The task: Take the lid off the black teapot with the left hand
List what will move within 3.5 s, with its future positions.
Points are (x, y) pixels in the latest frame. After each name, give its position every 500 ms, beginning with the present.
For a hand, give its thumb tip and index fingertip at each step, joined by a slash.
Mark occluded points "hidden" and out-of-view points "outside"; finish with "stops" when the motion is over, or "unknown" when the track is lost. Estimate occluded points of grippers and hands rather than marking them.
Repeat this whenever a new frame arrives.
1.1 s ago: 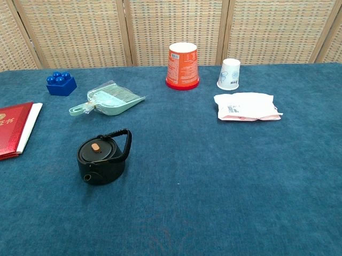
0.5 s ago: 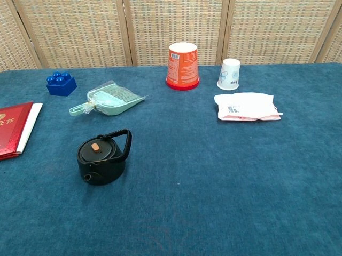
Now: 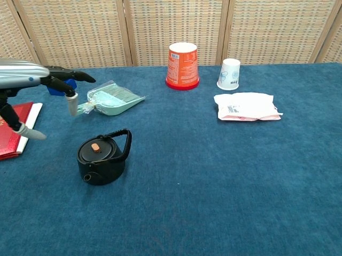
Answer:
black teapot lid with orange knob: (97, 150) (97, 150) (97, 150) (97, 150) (90, 138) (77, 131) (66, 144) (67, 151)
silver and black robot hand: (45, 137)/(73, 115) (73, 138)/(87, 130) (85, 146)/(99, 139) (91, 151)/(102, 146) (85, 138)/(93, 133) (72, 130)/(79, 125) (58, 140)/(77, 120) (52, 142)/(91, 98)

